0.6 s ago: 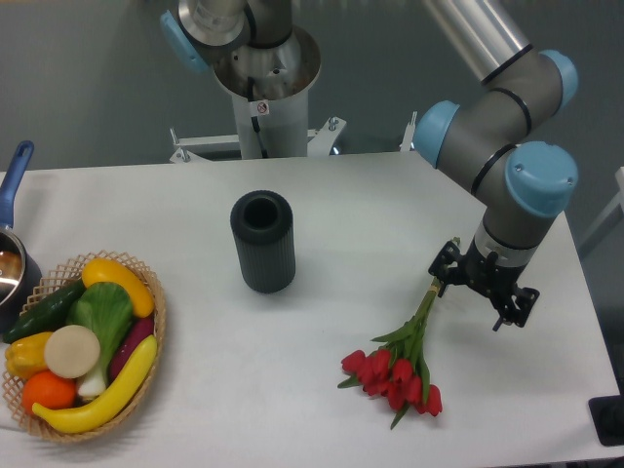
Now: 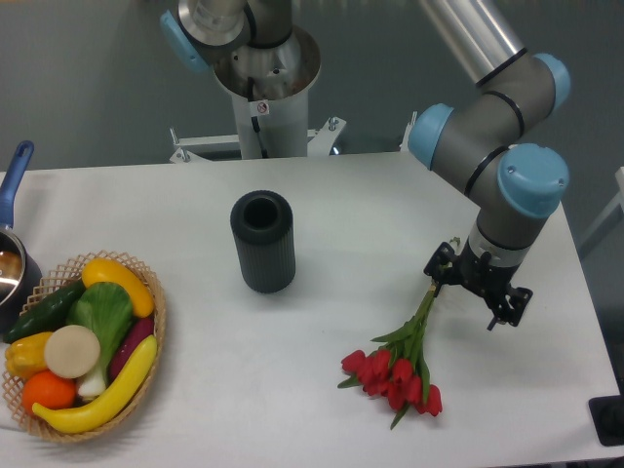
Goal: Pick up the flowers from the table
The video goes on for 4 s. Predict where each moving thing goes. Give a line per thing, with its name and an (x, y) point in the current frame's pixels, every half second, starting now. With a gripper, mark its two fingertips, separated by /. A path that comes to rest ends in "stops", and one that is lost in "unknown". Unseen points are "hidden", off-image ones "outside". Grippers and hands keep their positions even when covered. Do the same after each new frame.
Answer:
bunch of red tulips: (402, 357) (402, 357) (402, 357) (402, 357) (401, 357) (405, 356) (429, 355) (453, 350) (460, 350)
gripper: (493, 323)/(443, 293) (487, 323)/(437, 296) (466, 318)/(420, 291) (448, 324)/(405, 296) (434, 321)/(413, 307) (431, 318)/(431, 318) (458, 314)/(458, 314) (486, 302)/(485, 302) (491, 305)/(490, 304)

